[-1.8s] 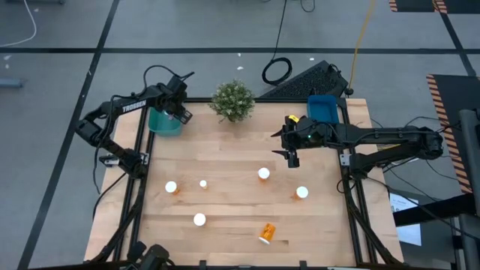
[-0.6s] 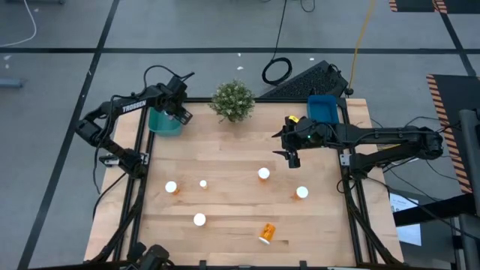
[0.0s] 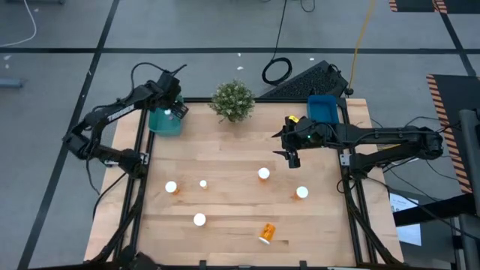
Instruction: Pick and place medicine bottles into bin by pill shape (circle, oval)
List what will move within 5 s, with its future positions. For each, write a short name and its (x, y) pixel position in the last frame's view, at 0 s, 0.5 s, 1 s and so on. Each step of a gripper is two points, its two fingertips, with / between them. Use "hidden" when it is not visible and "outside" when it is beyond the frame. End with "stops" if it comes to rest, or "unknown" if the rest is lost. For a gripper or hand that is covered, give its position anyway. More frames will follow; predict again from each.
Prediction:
robot's left gripper: (170, 100)/(178, 106) (176, 112)/(184, 120) (197, 150)/(201, 161) (202, 177)/(205, 188) (201, 176)/(205, 186) (202, 175)/(207, 188) (203, 179)/(206, 186) (203, 179)/(205, 185) (200, 158)/(202, 164) (187, 125)/(190, 130) (165, 110)/(170, 113)

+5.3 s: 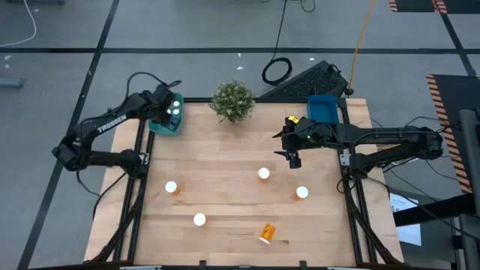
robot's left gripper: (160, 117)/(165, 120) (163, 121)/(168, 123) (165, 120)/(170, 122) (166, 121)/(171, 124) (165, 119)/(173, 123) (171, 108)/(179, 112) (200, 116)/(207, 123) (205, 120)/(211, 129) stops
robot's right gripper: (274, 151)/(273, 138) (274, 151)/(273, 137) (274, 151)/(273, 137) (273, 151)/(273, 137) (273, 151)/(273, 137) (274, 151)/(274, 138) (274, 166)/(274, 151) (268, 177)/(269, 161) (261, 181)/(263, 164) (260, 183)/(263, 166) (261, 186)/(263, 169)

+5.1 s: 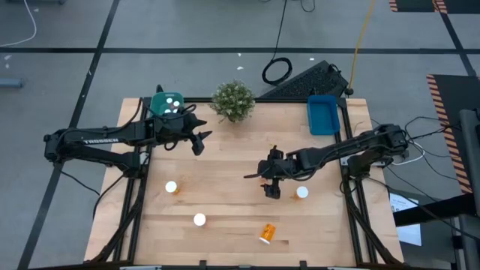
large amber pill bottle with white cap: hidden hidden (263, 175) (263, 173) (263, 172) hidden hidden (321, 93) (320, 95) (319, 98) (319, 102)
robot's right gripper: (261, 185)/(263, 168) (262, 183)/(264, 167) (262, 181)/(264, 168) (262, 176)/(264, 167) (265, 173)/(266, 163) (276, 154)/(279, 145) (295, 122)/(300, 113) (320, 97)/(327, 91) (317, 99)/(325, 93) (315, 104)/(322, 99) (314, 107)/(321, 102)

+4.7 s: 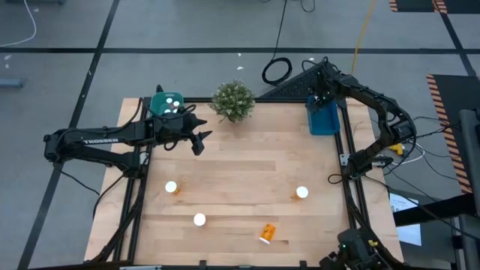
robot's right gripper: (315, 104)/(322, 99) (315, 108)/(322, 103) (315, 107)/(322, 101) (316, 108)/(323, 102) (315, 107)/(325, 99) (317, 103)/(327, 95) (315, 104)/(319, 102) (315, 106)/(315, 105) (320, 104)/(320, 104) (316, 107)/(316, 107) (312, 141)/(314, 138)

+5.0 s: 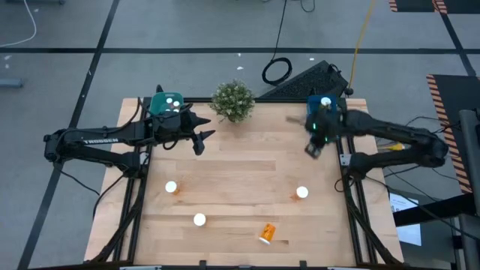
large amber pill bottle with white cap: (173, 187) (173, 187) (173, 187) hidden (173, 188) (173, 190) (175, 189) (183, 185) (206, 170) (218, 163) (219, 162)
robot's left gripper: (211, 121)/(215, 130) (211, 121)/(215, 130) (209, 135)/(213, 145) (195, 171)/(198, 181) (174, 177)/(178, 190) (169, 181)/(174, 196) (170, 181)/(173, 191) (179, 177)/(182, 188) (205, 162)/(207, 174) (214, 155)/(216, 167) (216, 155)/(217, 167)
robot's right gripper: (312, 141)/(314, 138) (312, 181)/(314, 170) (304, 198)/(304, 184) (299, 199)/(299, 184) (292, 205)/(291, 190) (290, 210)/(289, 194) (285, 210)/(284, 194) (270, 204)/(269, 187) (242, 179)/(244, 163) (222, 169)/(226, 153) (220, 166)/(222, 153)

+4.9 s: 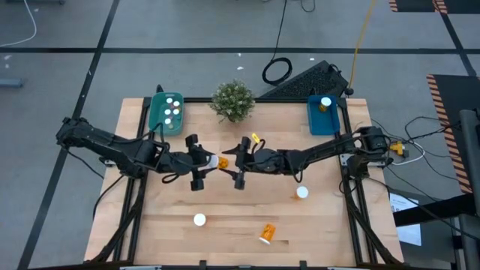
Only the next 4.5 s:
large amber pill bottle with white cap: (219, 162) (221, 163) (227, 158) (244, 157) (251, 151) (256, 148) (256, 149) (255, 149) (247, 145) (243, 145)
robot's left gripper: (215, 155)/(217, 167) (218, 156)/(219, 168) (220, 150)/(223, 167) (222, 141)/(227, 160) (246, 140)/(250, 159) (261, 144)/(263, 163) (262, 147)/(264, 159) (261, 145)/(262, 156) (248, 138)/(250, 148) (246, 142)/(247, 152)
robot's right gripper: (220, 167)/(223, 152) (220, 167)/(221, 157) (226, 164)/(228, 154) (242, 162)/(243, 153) (251, 157)/(252, 147) (253, 154)/(254, 144) (253, 155)/(254, 144) (252, 153)/(254, 141) (256, 158)/(260, 144) (248, 154)/(251, 138)

